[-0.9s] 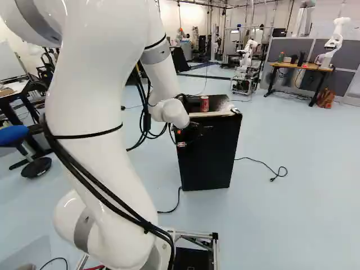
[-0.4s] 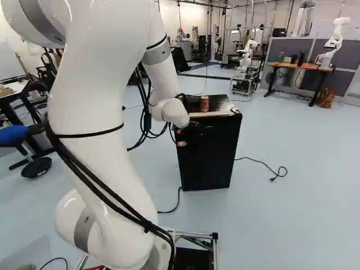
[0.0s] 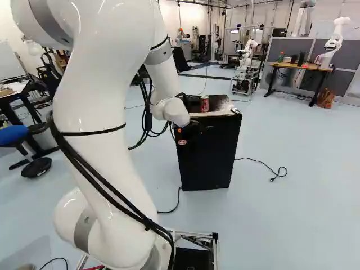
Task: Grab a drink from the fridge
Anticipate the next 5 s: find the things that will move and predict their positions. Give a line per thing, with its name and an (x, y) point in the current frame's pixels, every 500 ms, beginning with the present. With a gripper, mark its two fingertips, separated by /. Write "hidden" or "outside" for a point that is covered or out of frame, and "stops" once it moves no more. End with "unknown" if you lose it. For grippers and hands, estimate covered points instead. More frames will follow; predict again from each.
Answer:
robot's right gripper: (182, 131)/(202, 132) (183, 129)/(202, 131) (182, 131)/(202, 132) (182, 132)/(203, 134) (184, 127)/(206, 128) (185, 117)/(206, 119) (185, 109)/(207, 110) (188, 103)/(209, 104) (195, 101)/(215, 101) (199, 103)/(219, 104) (197, 103)/(216, 104)

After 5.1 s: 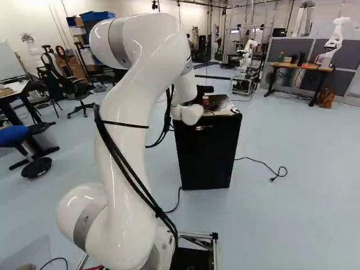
red soda can: (205, 104) (205, 102) (205, 97) (204, 94) (203, 93) (201, 93) (194, 95) (184, 101) (175, 110) (168, 120) (164, 128)
robot's right gripper: (197, 103)/(216, 104) (203, 101)/(211, 102) (203, 96)/(211, 96) (204, 91)/(211, 91) (203, 90)/(211, 91) (200, 91)/(208, 91) (194, 94)/(202, 94) (185, 100)/(193, 100) (175, 110)/(183, 110) (168, 119)/(177, 119) (165, 125)/(174, 125)

